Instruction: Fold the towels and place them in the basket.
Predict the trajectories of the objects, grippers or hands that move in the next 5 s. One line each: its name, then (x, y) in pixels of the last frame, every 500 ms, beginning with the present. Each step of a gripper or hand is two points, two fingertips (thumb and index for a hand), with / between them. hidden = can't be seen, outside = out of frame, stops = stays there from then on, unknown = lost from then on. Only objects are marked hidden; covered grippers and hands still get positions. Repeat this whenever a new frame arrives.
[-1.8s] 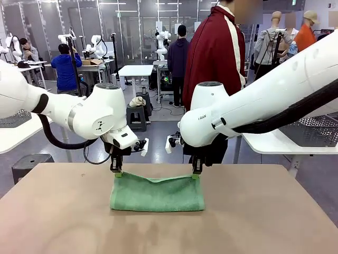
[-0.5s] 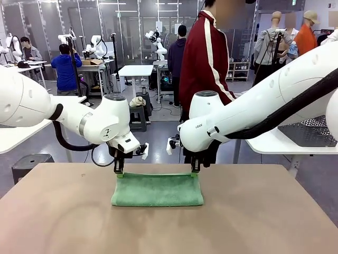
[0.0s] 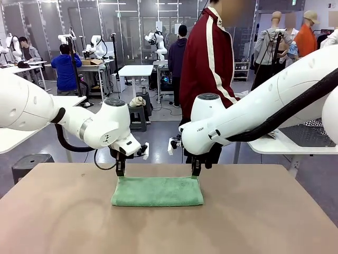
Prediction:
blue-gray towel: (266, 131) (271, 135) stops
blue-gray towel: hidden hidden hidden hidden hidden hidden hidden (253, 97) (253, 97) (253, 88) (251, 72)
hand on the left: (269, 130)/(275, 135) (280, 136)/(285, 144) (268, 135)/(271, 141) outside outside outside outside outside outside outside (232, 119)/(230, 125)
hand on the right: outside outside outside outside outside outside outside (250, 95)/(255, 95) (252, 95)/(257, 94) (250, 79)/(254, 78) (247, 55)/(252, 51)
robot's left gripper: (122, 179)/(124, 168) (110, 164)/(113, 152) (87, 156)/(92, 144) (75, 164)/(80, 152) (71, 168)/(78, 156) stops
robot's right gripper: (194, 168)/(193, 179) (198, 160)/(193, 169) (217, 166)/(200, 167) (219, 171)/(200, 171) (219, 170)/(200, 170) (218, 173)/(199, 172) (212, 176)/(193, 175) (208, 183)/(190, 183) (206, 187)/(189, 185) (205, 188)/(188, 186) (204, 191)/(189, 189)

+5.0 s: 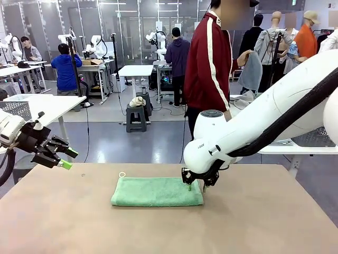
green towel: (157, 192) (157, 192) (158, 192) (161, 192) (167, 191) (172, 190) (166, 190) (158, 190) (156, 191) (155, 192) (154, 192)
blue-gray towel: (251, 72) (247, 84) (242, 104) (242, 106) hidden hidden (268, 79) hidden hidden hidden hidden
hand on the left: (232, 119)/(230, 125) (257, 92)/(256, 98) (254, 95)/(252, 101) (255, 93)/(253, 99) (258, 94)/(257, 100) (263, 88)/(263, 93) (271, 58)/(275, 61) outside outside outside outside
hand on the right: (247, 55)/(252, 51) (246, 63)/(250, 62) (248, 81)/(255, 80) outside outside outside outside outside outside outside outside
robot's right gripper: (204, 191)/(189, 189) (201, 191)/(193, 190) (197, 191)/(196, 191) (198, 191)/(198, 190) (209, 189)/(208, 189) (209, 176)/(208, 176) (189, 165)/(188, 165) (164, 165)/(163, 165) (147, 175)/(146, 175) (145, 178)/(144, 178) (148, 179)/(138, 177)

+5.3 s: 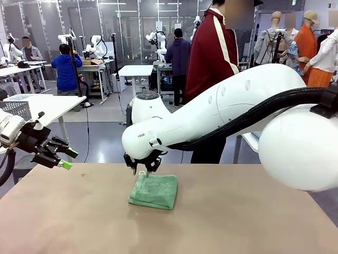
robot's right gripper: (148, 176)/(135, 173) (164, 180)/(149, 178) (184, 187)/(168, 184) (182, 190)/(167, 187) (182, 190)/(167, 186) (182, 190)/(167, 186) (182, 190)/(167, 186) (183, 189)/(168, 185) (180, 190)/(165, 186) (176, 192)/(165, 189) (170, 190)/(170, 190)

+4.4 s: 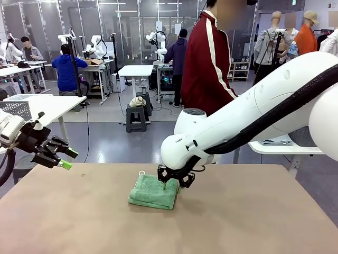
green towel: (154, 192) (154, 192) (154, 192) (154, 192) (160, 193) (189, 190) (220, 185) (245, 181) (255, 180) stops
hand on the left: outside outside outside outside (289, 137)/(294, 141) (281, 136)/(280, 142) (241, 139)/(237, 145) (219, 138)/(214, 144) (228, 134)/(224, 140) (226, 132)/(222, 138) (219, 128)/(216, 133)
hand on the right: outside outside outside outside outside outside outside (243, 97)/(243, 102) (242, 96)/(242, 100) (243, 96)/(242, 100) (239, 89)/(242, 91)
robot's right gripper: (177, 192)/(166, 189) (171, 191)/(168, 190) (170, 191)/(169, 190) (171, 191)/(170, 190) (174, 192)/(173, 192) (203, 189)/(202, 189) (234, 181)/(233, 181) (262, 177)/(261, 177) (270, 179)/(269, 179) (277, 178)/(268, 177) (285, 169)/(271, 169)

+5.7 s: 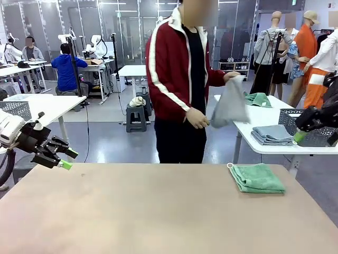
white towel: (231, 104) (186, 112) (159, 131) (167, 156) (159, 165) (152, 182) (153, 220) (152, 215) stops
hand on the left: (208, 121)/(206, 126) (181, 104)/(181, 111) (167, 108)/(164, 113) (141, 130)/(140, 135) (118, 116)/(117, 122) (104, 120)/(102, 127) (117, 182)/(116, 190) (122, 176)/(120, 184) (127, 170)/(124, 177) (135, 165)/(131, 170) (127, 162)/(123, 168)
hand on the right: (233, 77)/(240, 76) (185, 82)/(187, 86) (173, 103)/(175, 107) (186, 129)/(190, 133) (200, 117)/(199, 123) (207, 123)/(204, 131) (195, 187)/(197, 196) (194, 182)/(197, 189) (195, 174)/(198, 180) (200, 160)/(203, 166) (206, 150)/(210, 154)

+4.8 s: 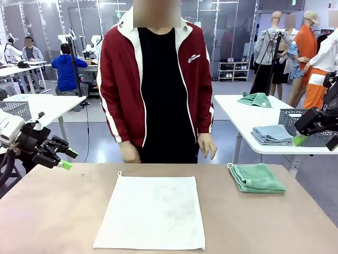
green towel: (256, 100) (256, 100) hidden hidden hidden hidden hidden hidden hidden (241, 107) (241, 109)
hand on the left: (140, 161)/(136, 166) (132, 164)/(128, 169) (152, 164)/(147, 169) (184, 156)/(179, 160) outside outside outside outside outside (250, 98)/(248, 104) (252, 104)/(249, 110)
hand on the right: (203, 152)/(205, 157) (205, 146)/(210, 150) (207, 136)/(210, 141) outside outside outside outside outside outside outside (234, 102)/(239, 103)
robot's left gripper: (71, 168)/(77, 157) (71, 164)/(77, 153) (75, 156)/(86, 141) (87, 180)/(101, 159) (92, 199)/(102, 177) (92, 200)/(102, 177) (88, 209)/(97, 186) (88, 237)/(98, 211) (92, 250)/(102, 223) (98, 251)/(108, 224) (98, 251)/(107, 225)
robot's right gripper: (327, 148)/(296, 143) (315, 136)/(288, 140) (256, 118)/(245, 138) (216, 150)/(219, 177) (211, 176)/(218, 204) (211, 176)/(217, 204) (207, 182)/(213, 210) (199, 203)/(204, 232) (193, 221)/(196, 249) (196, 225)/(199, 253) (196, 225)/(199, 252)

